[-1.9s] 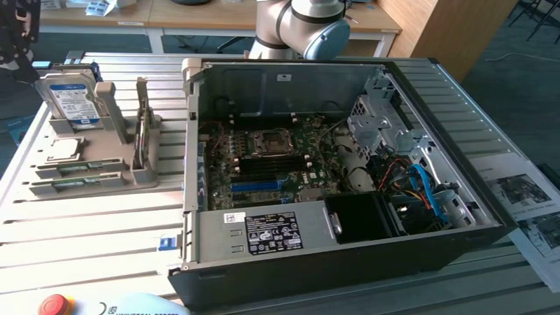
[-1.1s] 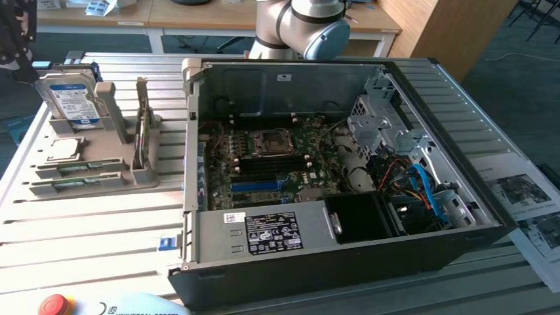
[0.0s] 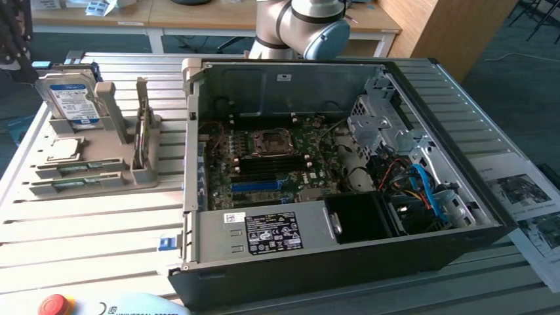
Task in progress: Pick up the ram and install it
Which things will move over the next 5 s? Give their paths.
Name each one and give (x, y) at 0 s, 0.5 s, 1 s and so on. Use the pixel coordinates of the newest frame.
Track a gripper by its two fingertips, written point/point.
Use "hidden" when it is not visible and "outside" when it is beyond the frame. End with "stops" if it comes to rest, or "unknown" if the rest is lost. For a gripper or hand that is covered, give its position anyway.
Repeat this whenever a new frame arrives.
gripper: (31, 84)/(31, 85) (31, 85)/(31, 85) (31, 85)/(31, 85) (31, 85)/(31, 85) (31, 85)/(31, 85) (31, 85)/(31, 85) (33, 82)/(29, 89) (33, 82)/(29, 89) (34, 84)/(30, 90) (36, 87)/(32, 93) (39, 92)/(35, 98)

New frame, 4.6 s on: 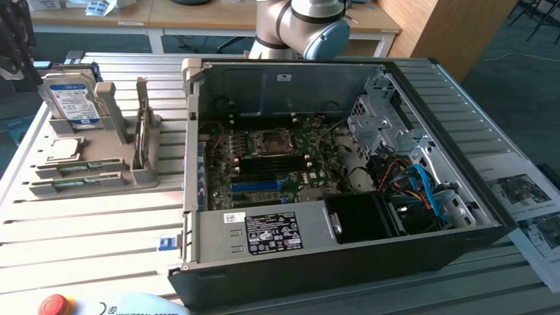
gripper: (37, 88)/(33, 94) (39, 92)/(36, 98) (39, 93)/(36, 99) (40, 94)/(37, 100) (42, 96)/(38, 102) (47, 105)/(44, 111) (49, 108)/(46, 114) (51, 111)/(47, 117) (53, 114)/(50, 121) (55, 118)/(52, 124) (57, 122)/(54, 128)

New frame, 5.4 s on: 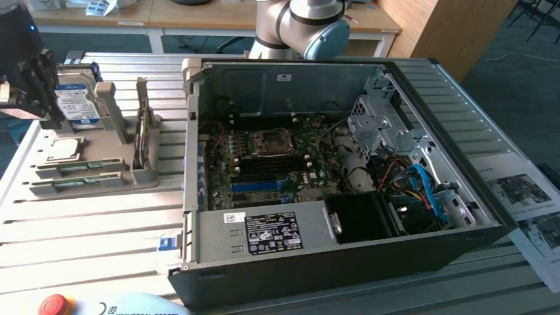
gripper: (59, 124)/(56, 130) (61, 128)/(58, 134) (63, 132)/(61, 138) (65, 135)/(63, 141) (67, 138)/(65, 144) (69, 140)/(66, 147) (70, 143)/(68, 149) (72, 146)/(70, 152) (74, 148)/(71, 154) (75, 151)/(73, 157) (76, 153)/(74, 159)

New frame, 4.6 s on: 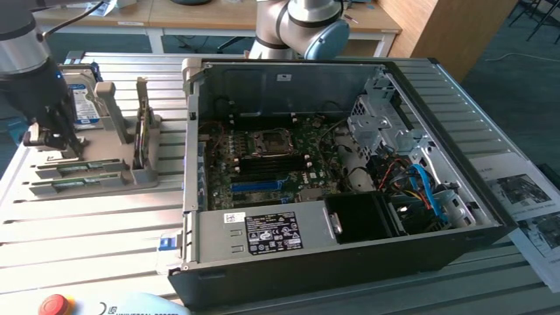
gripper: (75, 151)/(73, 157) (77, 153)/(75, 159) (77, 154)/(75, 160) (77, 154)/(75, 160) (76, 157)/(74, 163) (75, 159)/(73, 165) (75, 161)/(73, 167) (74, 162)/(72, 168) stops

